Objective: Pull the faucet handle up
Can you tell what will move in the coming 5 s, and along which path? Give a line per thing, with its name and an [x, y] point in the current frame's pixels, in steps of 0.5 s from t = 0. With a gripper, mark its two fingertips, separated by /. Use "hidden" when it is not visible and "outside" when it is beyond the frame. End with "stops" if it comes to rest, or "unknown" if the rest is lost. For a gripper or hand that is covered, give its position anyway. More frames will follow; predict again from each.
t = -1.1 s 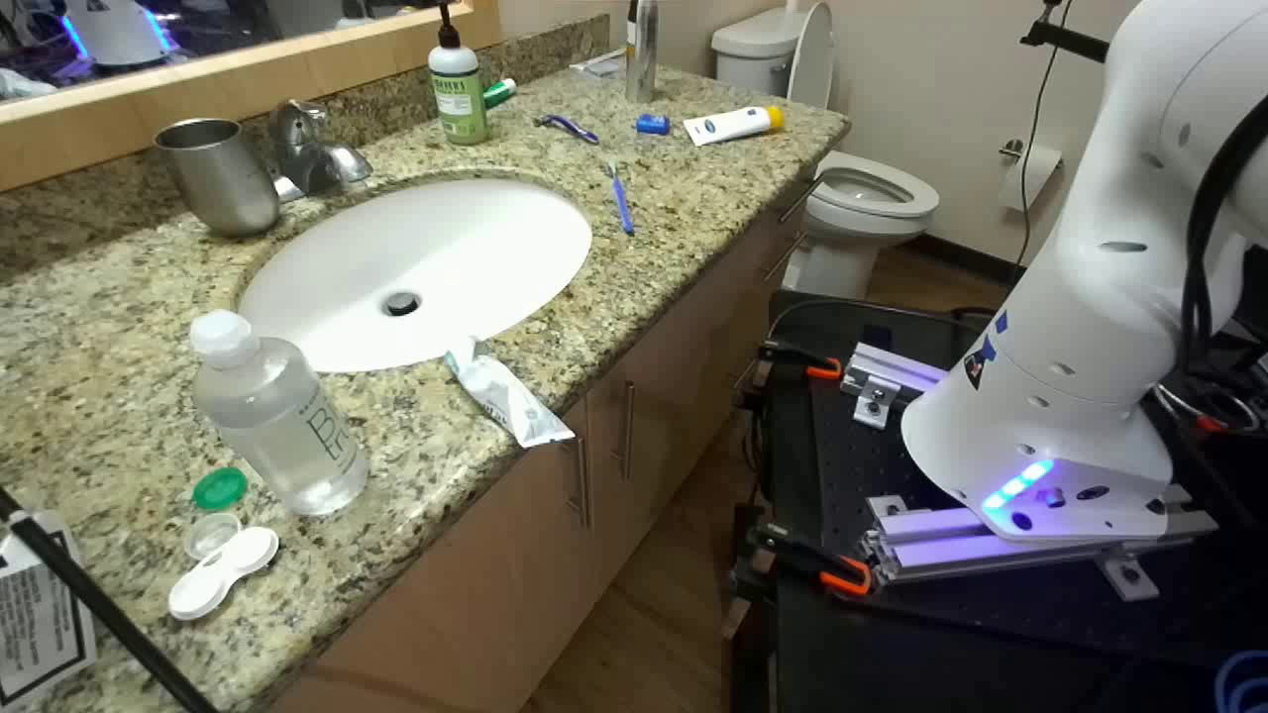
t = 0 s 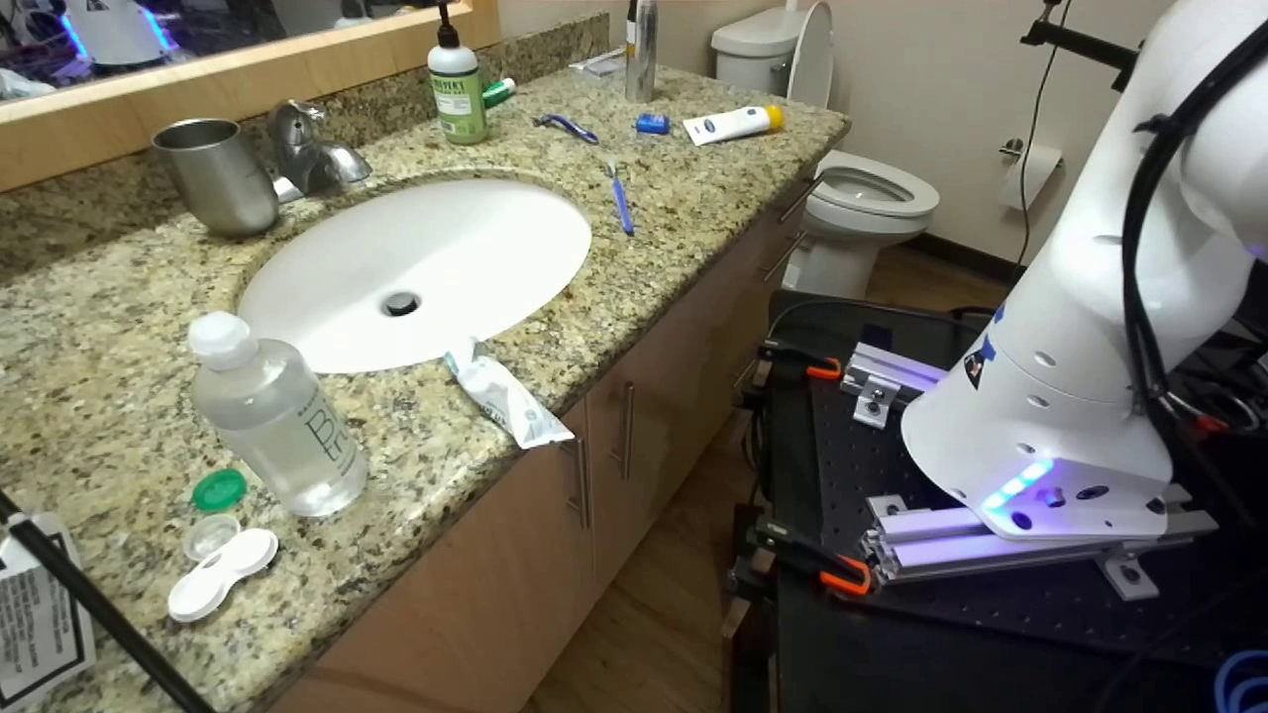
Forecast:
black robot gripper: outside outside [481, 52]/[558, 31] [430, 71]/[511, 52] [380, 90]/[463, 73] [339, 98]/[424, 85] [321, 95]/[408, 82] [300, 97]/[388, 83] [298, 103]/[385, 89] [293, 114]/[376, 100] [303, 137]/[376, 121]

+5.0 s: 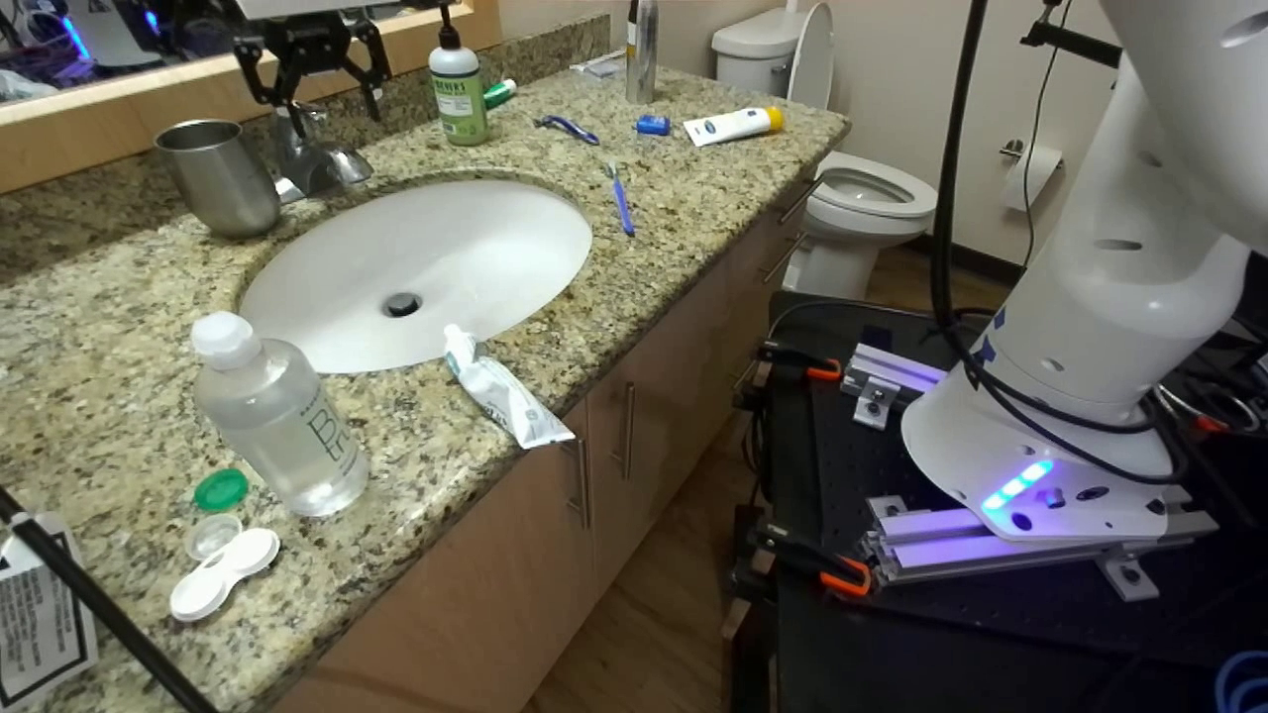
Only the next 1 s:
black robot gripper: [303, 137]/[376, 121] [304, 136]/[341, 129] [295, 129]/[323, 125]

